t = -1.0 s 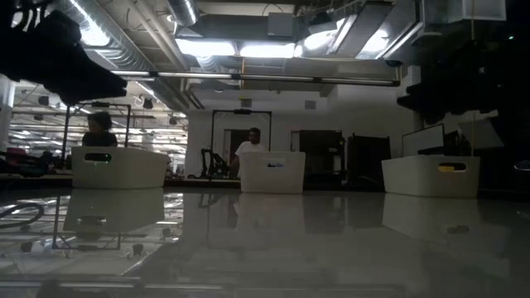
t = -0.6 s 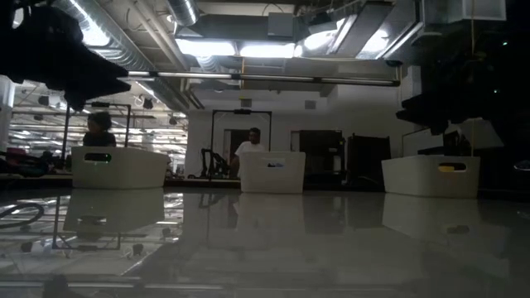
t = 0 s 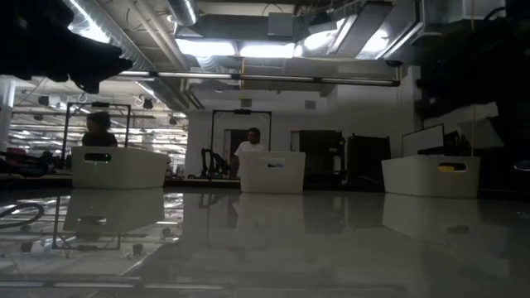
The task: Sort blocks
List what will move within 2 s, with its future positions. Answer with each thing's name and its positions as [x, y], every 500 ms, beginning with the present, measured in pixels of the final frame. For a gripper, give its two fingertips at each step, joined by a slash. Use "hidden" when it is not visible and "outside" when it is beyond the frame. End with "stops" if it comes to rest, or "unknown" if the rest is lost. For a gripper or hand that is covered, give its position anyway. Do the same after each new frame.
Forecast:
robot's right gripper: [434, 72]/[412, 87] [488, 13]/[448, 34] [487, 23]/[447, 44] [467, 47]/[434, 61] [433, 66]/[414, 77]

